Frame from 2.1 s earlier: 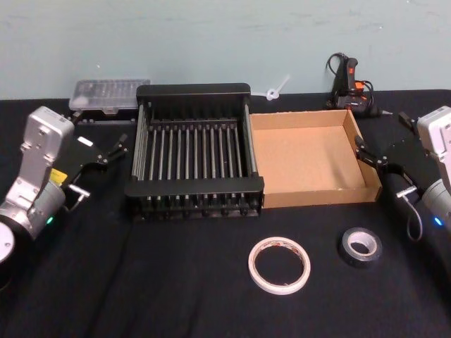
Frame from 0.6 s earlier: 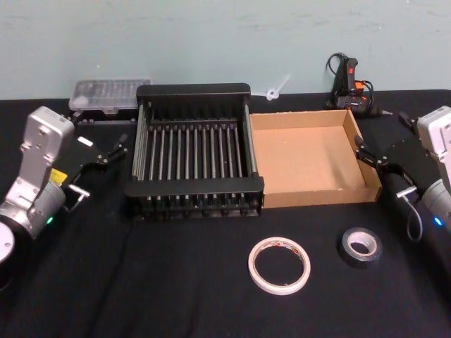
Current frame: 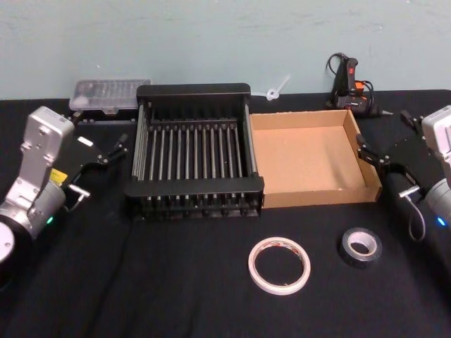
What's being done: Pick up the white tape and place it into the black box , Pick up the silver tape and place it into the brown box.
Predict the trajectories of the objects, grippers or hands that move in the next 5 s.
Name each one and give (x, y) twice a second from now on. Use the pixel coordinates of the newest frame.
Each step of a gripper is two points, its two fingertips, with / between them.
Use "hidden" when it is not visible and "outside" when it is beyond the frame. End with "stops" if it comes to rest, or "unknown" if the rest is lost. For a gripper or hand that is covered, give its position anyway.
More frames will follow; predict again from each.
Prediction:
robot's right gripper: (359, 135)/(401, 114) (361, 141)/(402, 120) (363, 150)/(403, 128) (362, 162)/(401, 139) (364, 175)/(403, 152) (365, 194)/(403, 173) (364, 211)/(401, 190) (363, 223)/(400, 202) (361, 232)/(397, 212) (359, 238)/(396, 219) (357, 240)/(393, 222)

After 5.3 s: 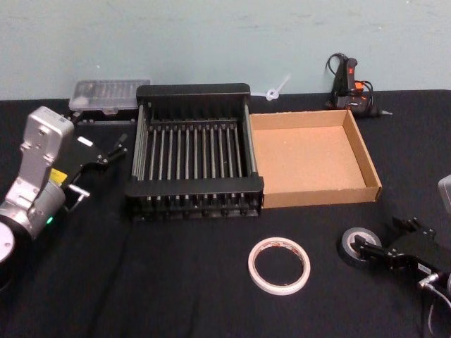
silver tape roll: (362, 247) (362, 247) (362, 247) (362, 247) (362, 247) (366, 243) (367, 244) (367, 244) (367, 242) (367, 230) (371, 208)
robot's right gripper: (357, 238)/(392, 221) (355, 237)/(390, 221) (355, 239)/(390, 223) (355, 239)/(390, 223) (356, 239)/(389, 224) (364, 235)/(381, 227) (370, 233)/(377, 230) (370, 233)/(377, 230) (370, 233)/(377, 230) (370, 223)/(377, 220) (376, 198)/(384, 194)

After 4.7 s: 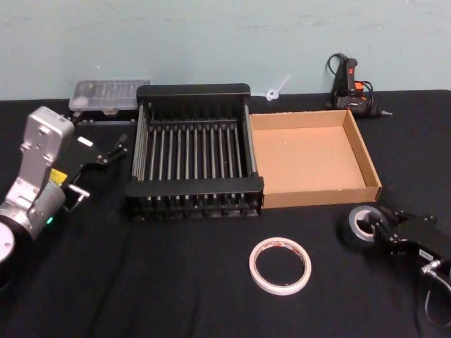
silver tape roll: (367, 225) (373, 196) (374, 173) (363, 168) (351, 163) (345, 161) (345, 164) stops
robot's right gripper: (371, 215)/(378, 212) (379, 185)/(386, 182) (379, 161)/(387, 158) (365, 151)/(372, 147) (351, 150)/(357, 146) (350, 149)/(356, 145) (344, 151)/(360, 142) (337, 156)/(367, 138) (336, 157)/(369, 138) (337, 155)/(370, 136) (336, 163)/(369, 144)

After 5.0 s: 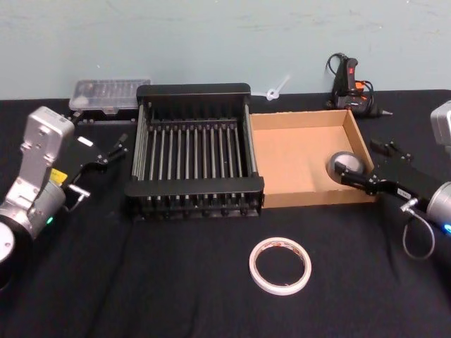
robot's right gripper: (336, 163)/(369, 144) (322, 191)/(352, 169) (306, 215)/(333, 189) (294, 234)/(319, 206) (287, 248)/(309, 219) (283, 255)/(304, 225) (280, 257)/(301, 227) stops

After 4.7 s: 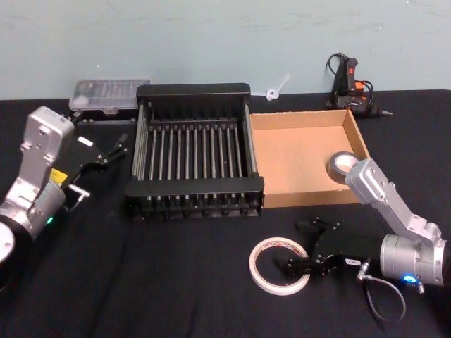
white tape roll: (280, 266) (280, 266) (280, 266) (280, 268) (280, 268) (281, 267) (283, 260) (290, 237) (301, 206) (302, 182) (289, 167)
robot's right gripper: (277, 257)/(298, 227) (278, 256)/(298, 227) (281, 250)/(293, 233) (288, 244)/(291, 240) (289, 243)/(291, 240) (289, 243)/(291, 241) (291, 236)/(293, 233) (302, 213)/(304, 211) (318, 181)/(320, 179) (319, 155)/(321, 153) (306, 141)/(308, 139)

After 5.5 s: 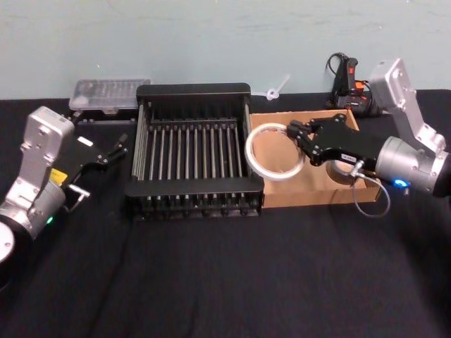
white tape roll: (276, 151) (256, 147) (236, 142) (216, 138) (215, 137) (215, 150) (215, 167) stops
robot's right gripper: (288, 127)/(289, 125) (264, 118)/(266, 116) (239, 114)/(240, 112) (225, 114)/(226, 112) (223, 113)/(225, 110) (220, 115)/(225, 108) (214, 122)/(229, 101) (212, 126)/(233, 97) (212, 126)/(233, 97) (240, 99)/(270, 74) (301, 90)/(339, 70)

